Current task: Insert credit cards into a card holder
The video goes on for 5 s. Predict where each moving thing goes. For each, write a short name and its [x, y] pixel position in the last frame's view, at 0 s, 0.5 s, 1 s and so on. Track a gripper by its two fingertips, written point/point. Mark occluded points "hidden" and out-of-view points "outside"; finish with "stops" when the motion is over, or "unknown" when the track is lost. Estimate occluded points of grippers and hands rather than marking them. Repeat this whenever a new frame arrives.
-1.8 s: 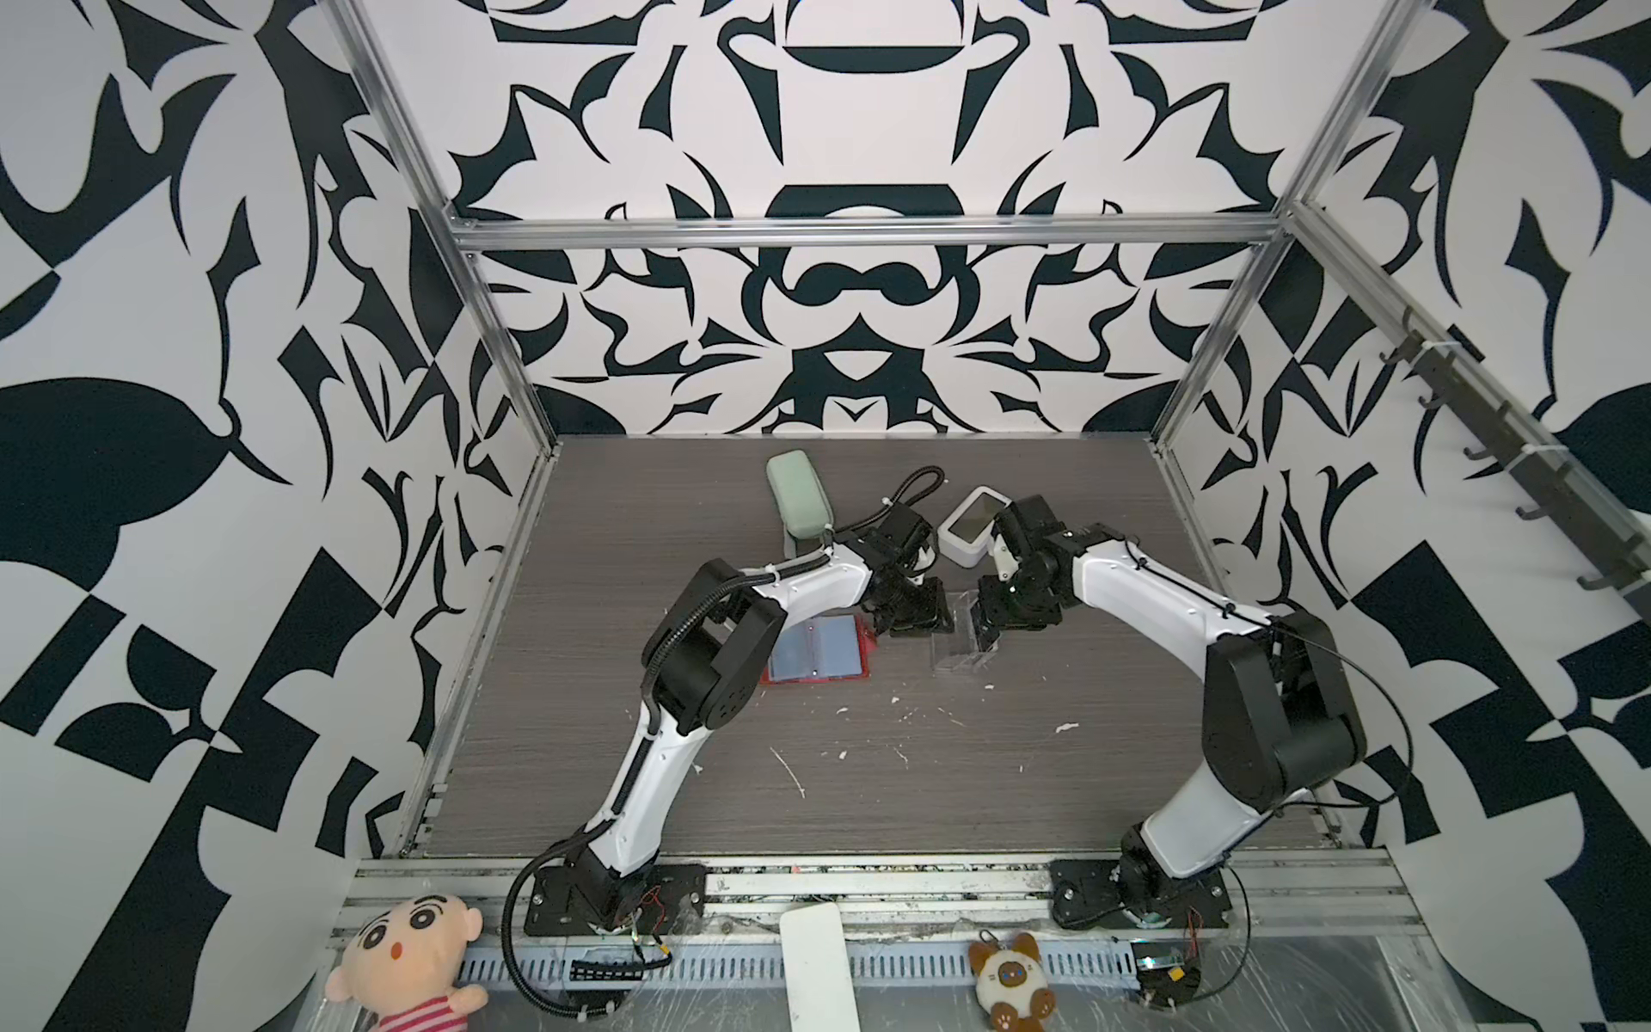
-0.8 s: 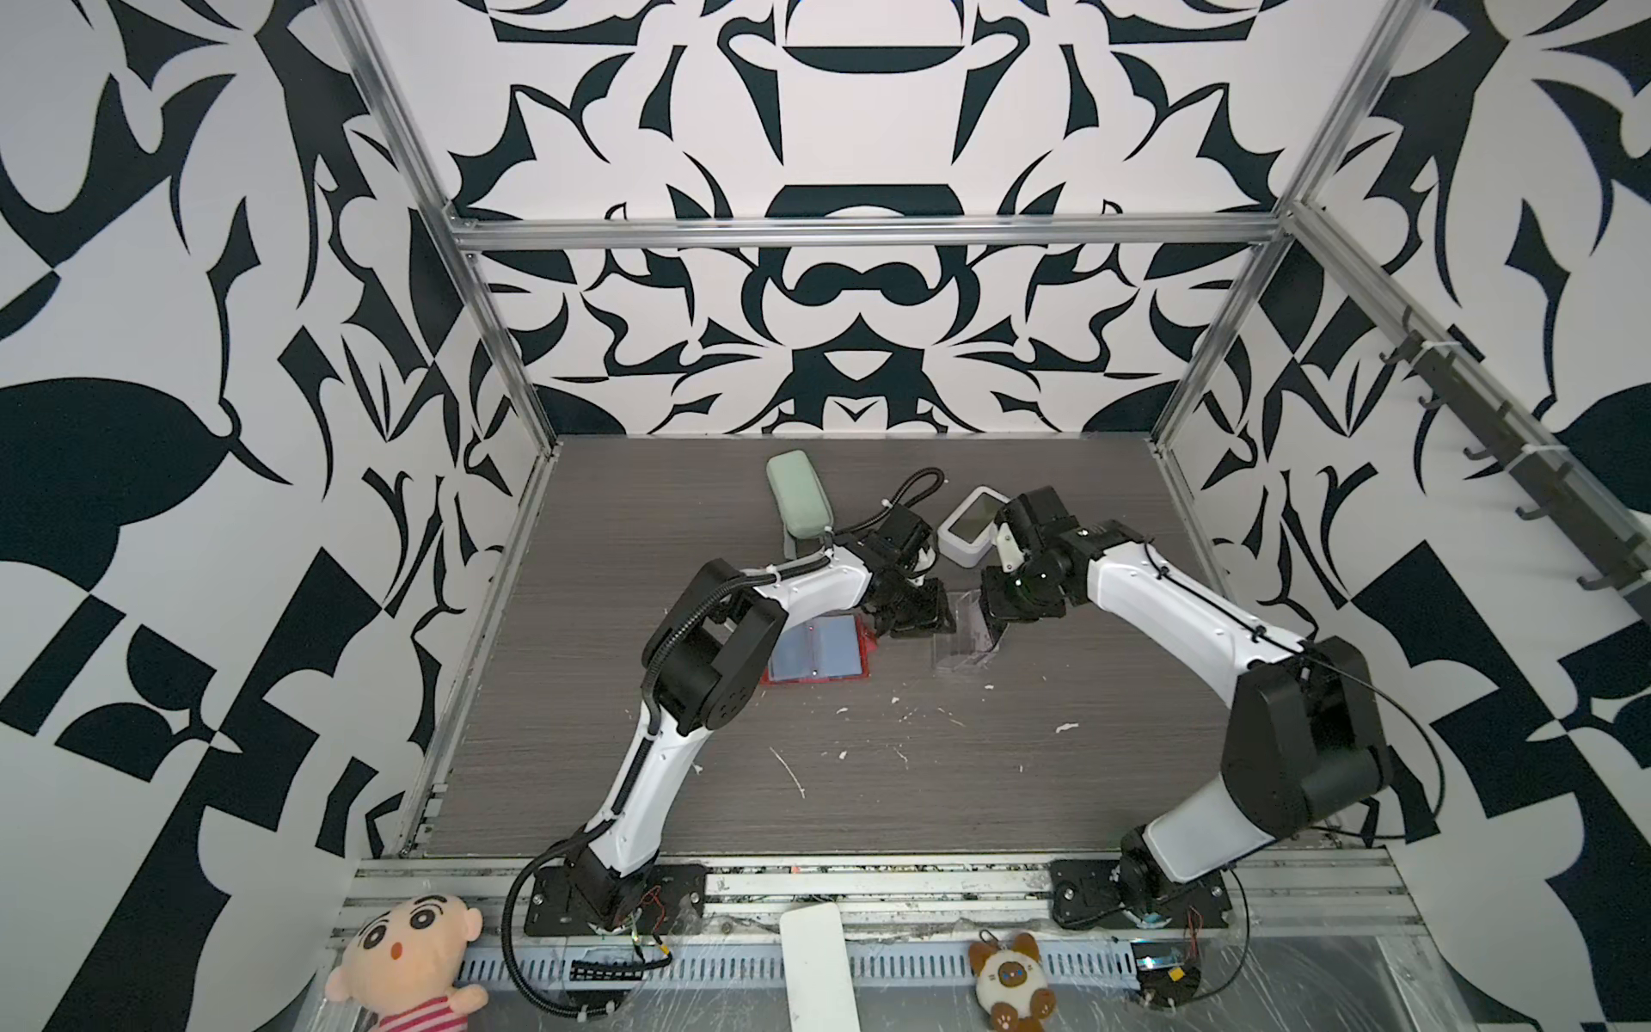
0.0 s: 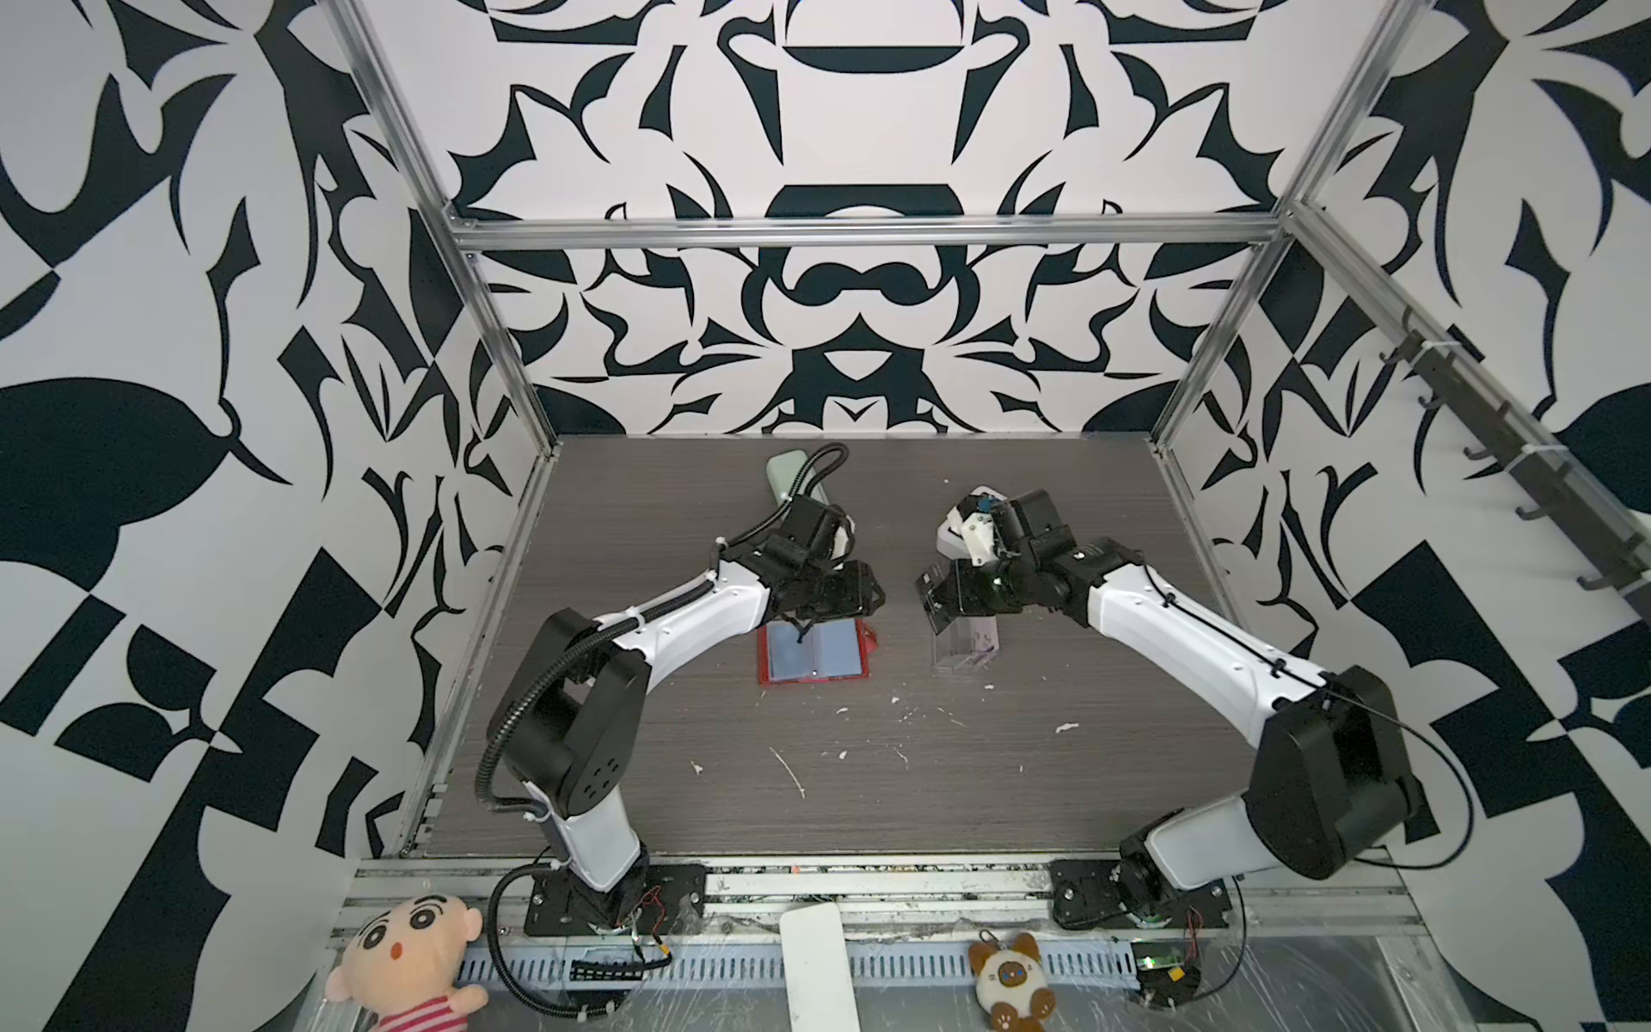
black credit card: [934, 599] [867, 627] [843, 642] [836, 645] [831, 645] [832, 644] [833, 642] [831, 642] [825, 640] stops
robot's left gripper: [855, 603]/[883, 598] [749, 639]/[776, 628] [742, 662]/[763, 651] [754, 656]/[770, 647] stops
robot's right gripper: [935, 596]/[935, 596] [870, 622]/[871, 622] [843, 637]/[844, 637] [835, 643]/[835, 643] [830, 645]/[830, 645] [828, 641]/[828, 641] [832, 639]/[832, 639] [831, 644]/[832, 644] [824, 640]/[824, 640] stops

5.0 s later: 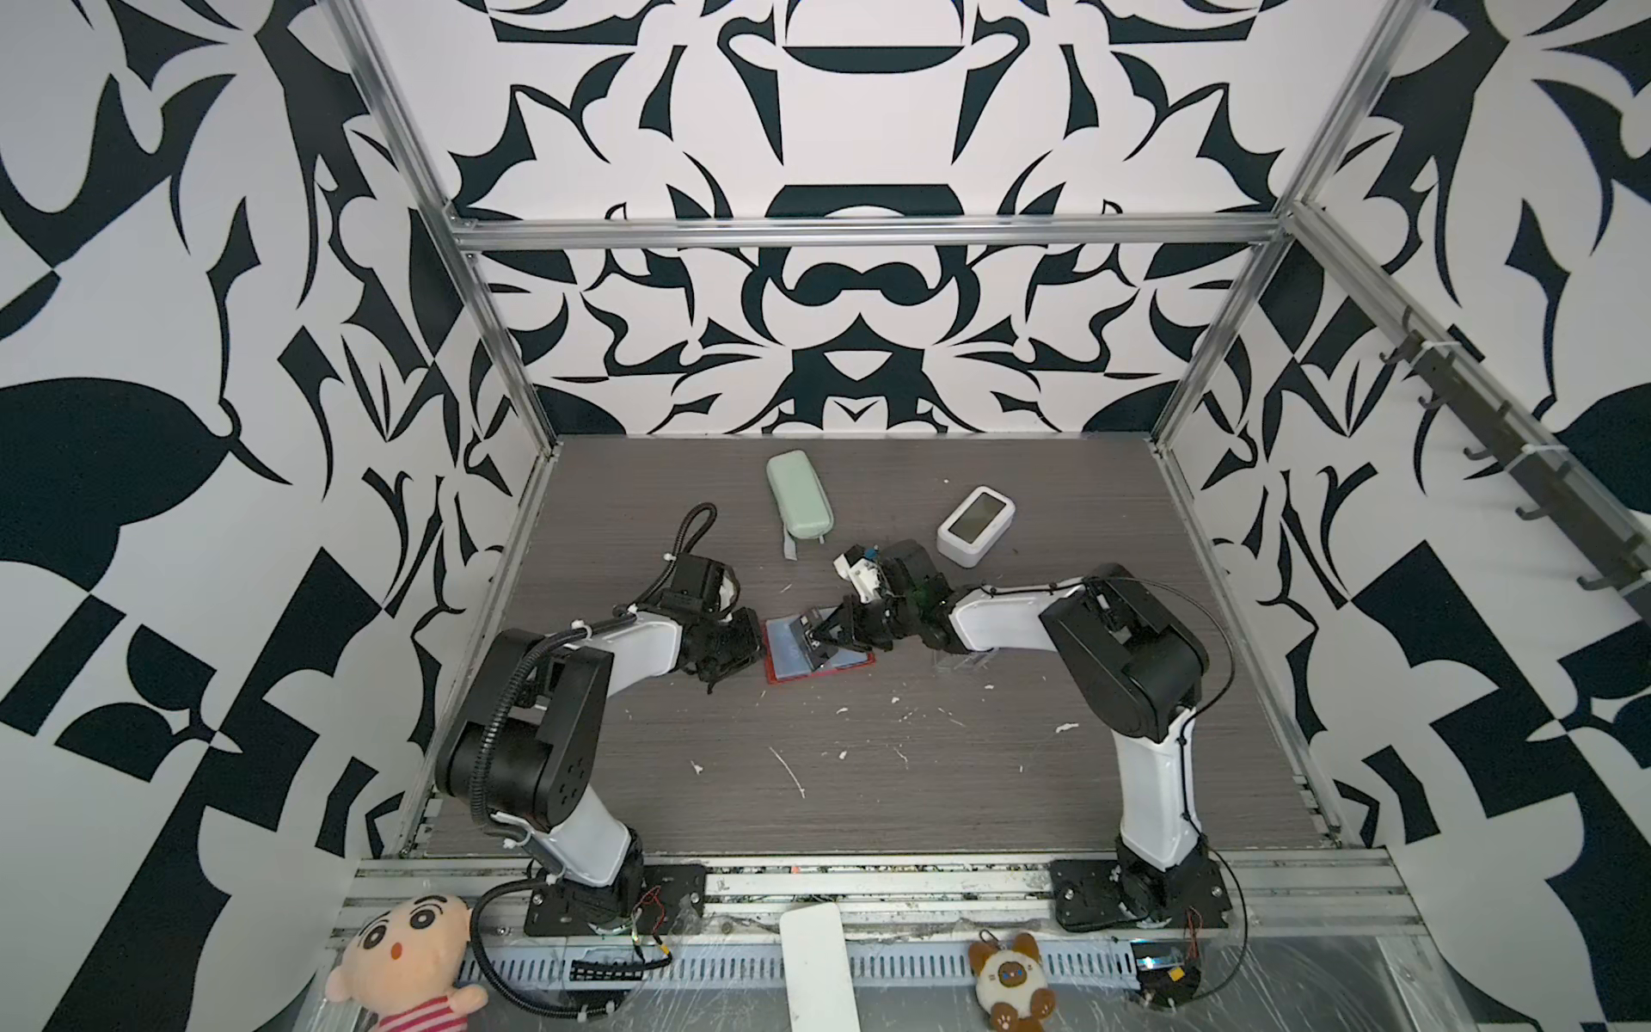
robot's right gripper: [814, 637]/[814, 638] [811, 634]/[811, 634] [810, 634]/[812, 635] [804, 642]/[818, 644] [799, 647]/[830, 643] [810, 647]/[852, 637] [831, 645]/[859, 637] [841, 627]/[842, 626] [842, 636]/[842, 636] [830, 642]/[830, 641] [821, 649]/[821, 649]

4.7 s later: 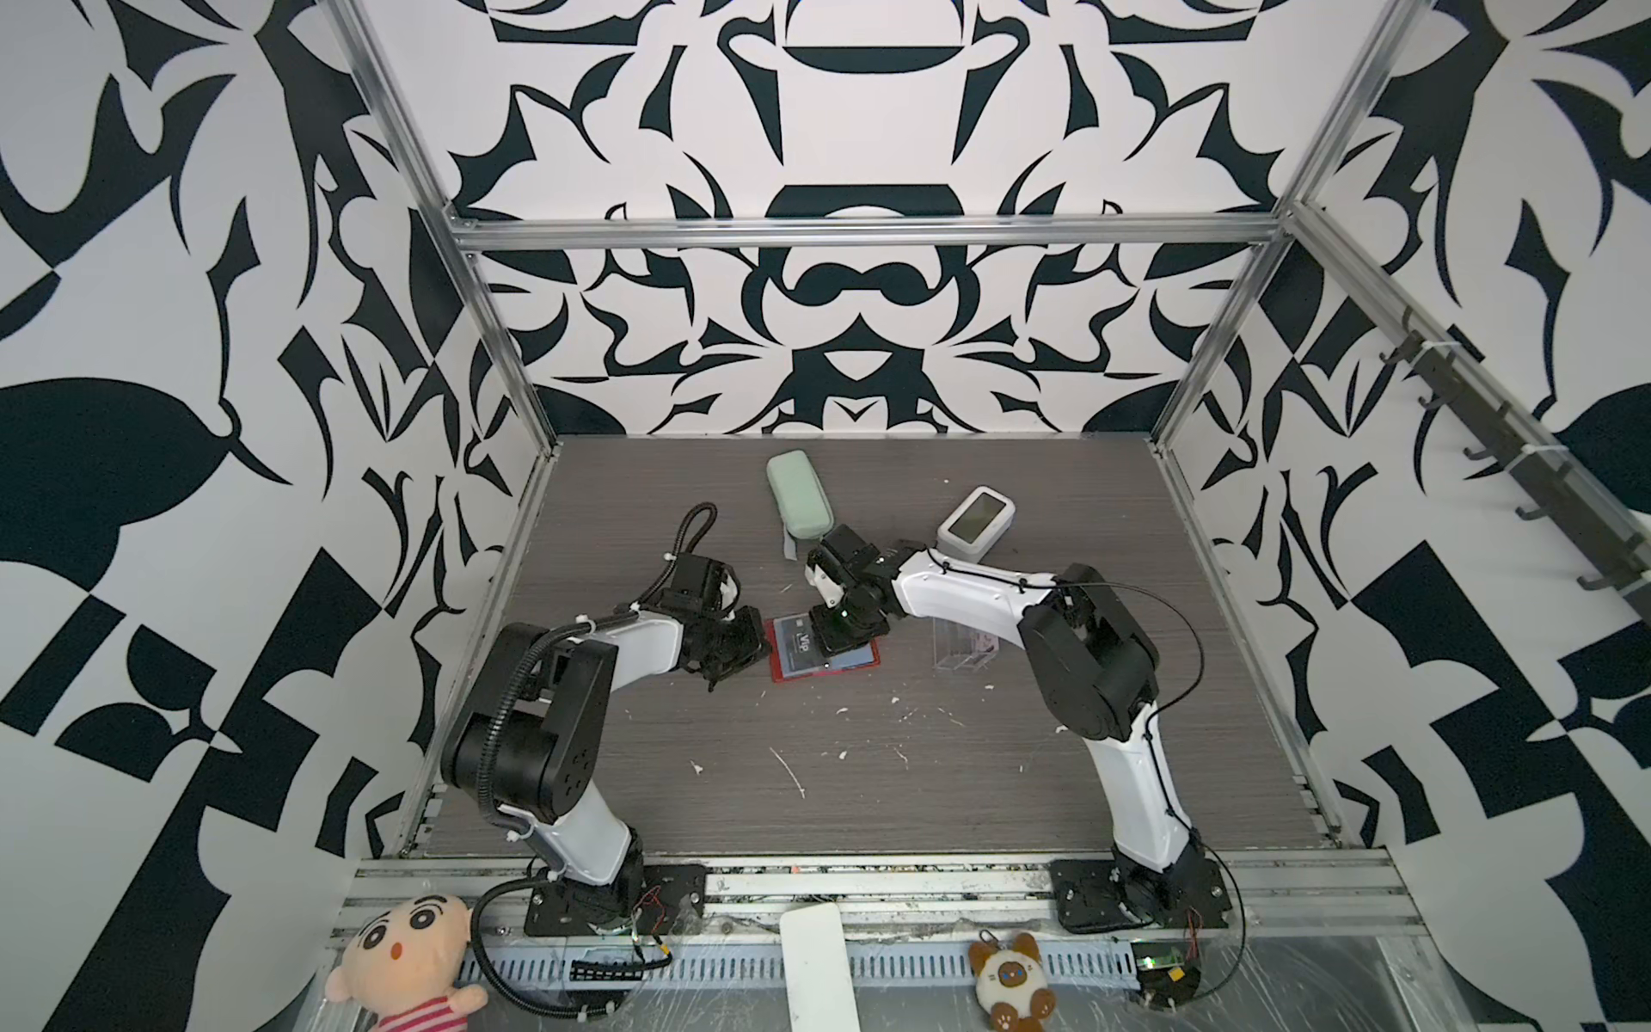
robot's left gripper: [769, 652]/[770, 651] [769, 651]/[770, 651] [764, 643]/[781, 635] [806, 631]/[823, 625] [824, 637]/[838, 631] [828, 637]/[841, 631] [837, 635]/[838, 634] [834, 629]/[835, 629] [831, 633]/[832, 633] [831, 632]/[832, 631] [800, 626]/[820, 619]
robot's right gripper: [825, 647]/[825, 647] [825, 650]/[826, 650] [852, 641]/[853, 641] [864, 648]/[865, 648] [864, 649]/[864, 649] [863, 649]/[863, 649] [863, 648]/[864, 648] [870, 638]/[871, 638] [867, 645]/[868, 645] [857, 646]/[859, 646] [824, 644]/[837, 642]

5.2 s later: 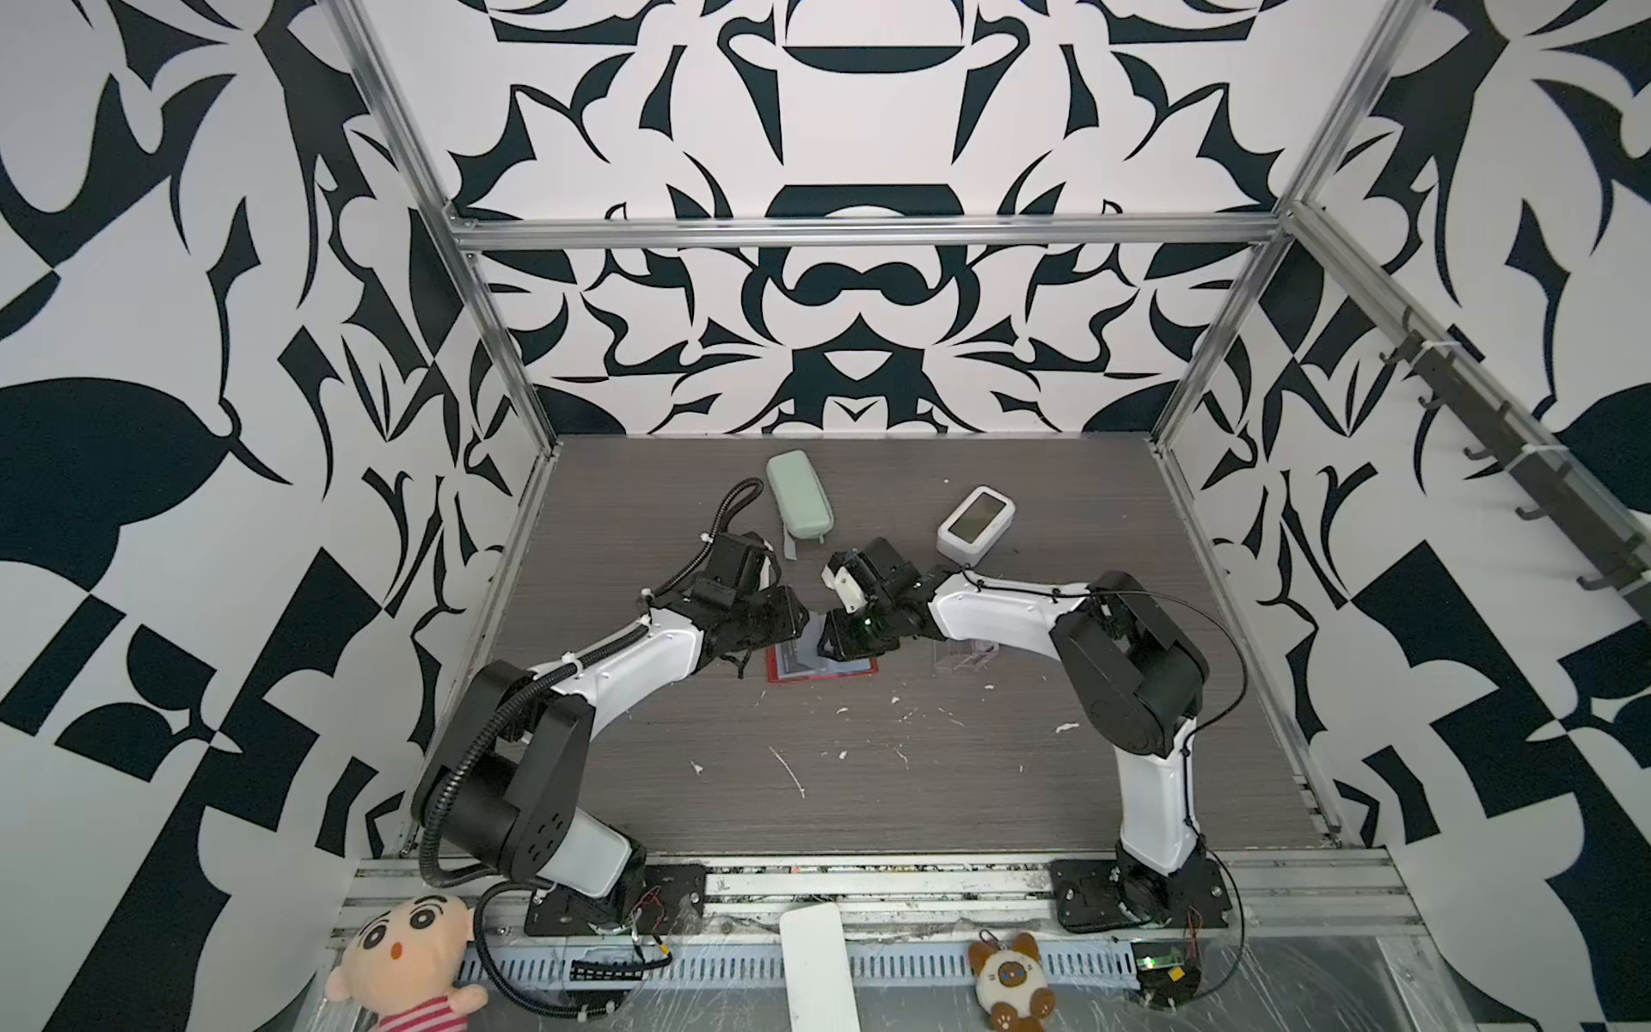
robot's left gripper: [788, 623]/[808, 616] [792, 637]/[801, 635] [791, 645]/[800, 643] [821, 598]/[839, 594] [894, 600]/[914, 598] [927, 615]/[948, 612] [932, 628]/[953, 624] stops
robot's right gripper: [817, 652]/[833, 650] [814, 653]/[827, 651] [821, 642]/[835, 640] [896, 589]/[913, 588] [972, 599]/[994, 600] [983, 611]/[1008, 612] [982, 620]/[1008, 622] stops

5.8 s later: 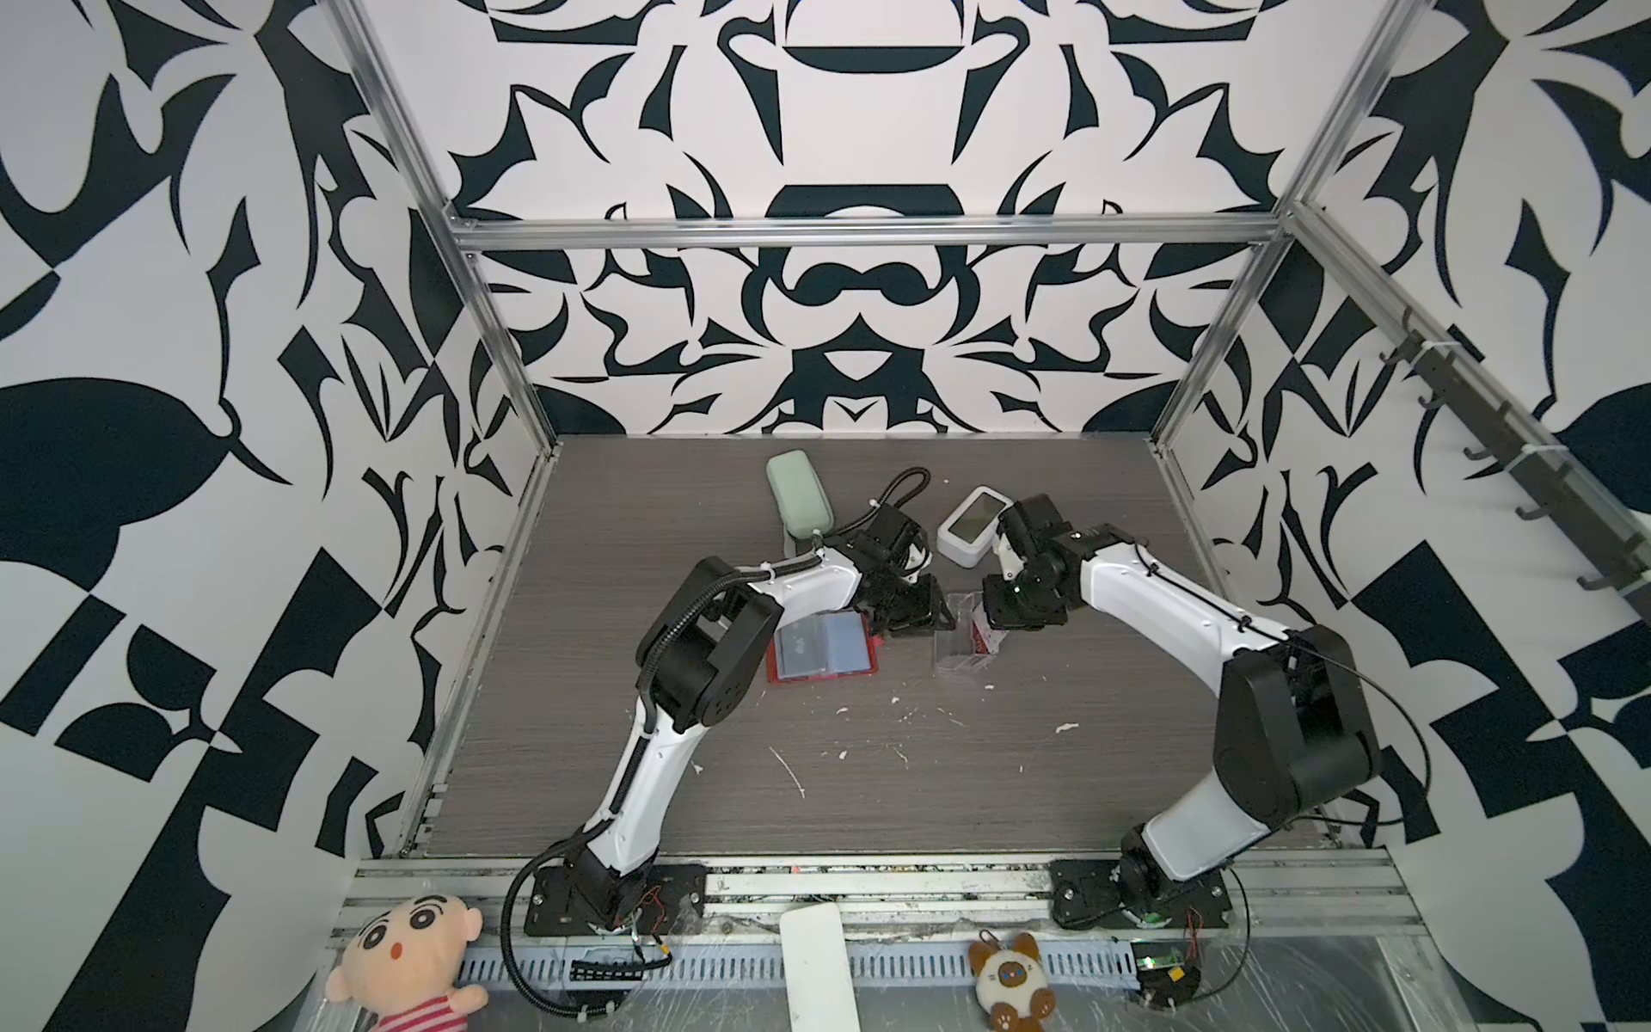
pale pink credit card: [988, 624] [967, 613] [946, 602] [918, 596] [871, 612] [853, 630] [846, 637] stops
robot's left gripper: [932, 631]/[951, 625] [930, 631]/[952, 625] [909, 602]/[943, 598] [800, 614]/[835, 605] [745, 653]/[771, 640] [761, 657]/[776, 648] stops
robot's right gripper: [996, 620]/[1003, 620] [999, 609]/[1000, 609] [982, 590]/[982, 590] [920, 598]/[920, 598] [871, 615]/[872, 615] [856, 632]/[856, 632] [852, 635]/[852, 635] stops

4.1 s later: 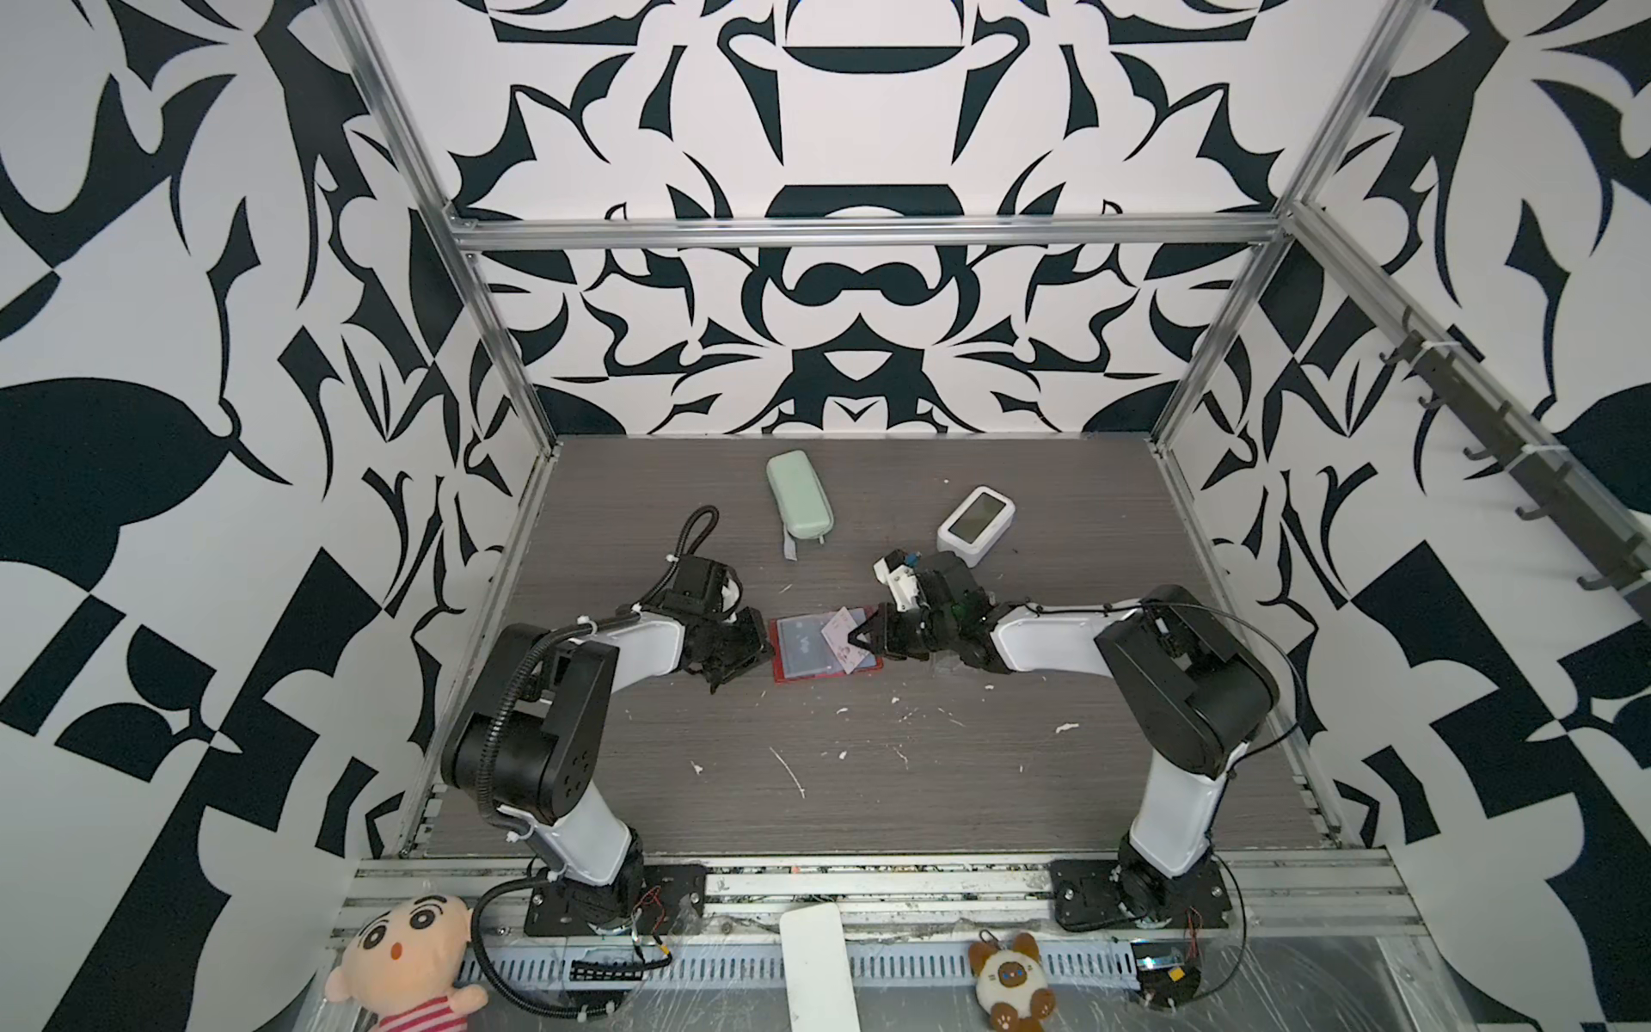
robot's right gripper: [849, 640]/[850, 640] [847, 640]/[847, 641] [842, 636]/[842, 636] [836, 637]/[836, 637] [834, 638]/[835, 638] [833, 636]/[834, 636] [832, 635]/[833, 635] [830, 634]/[830, 634] stops

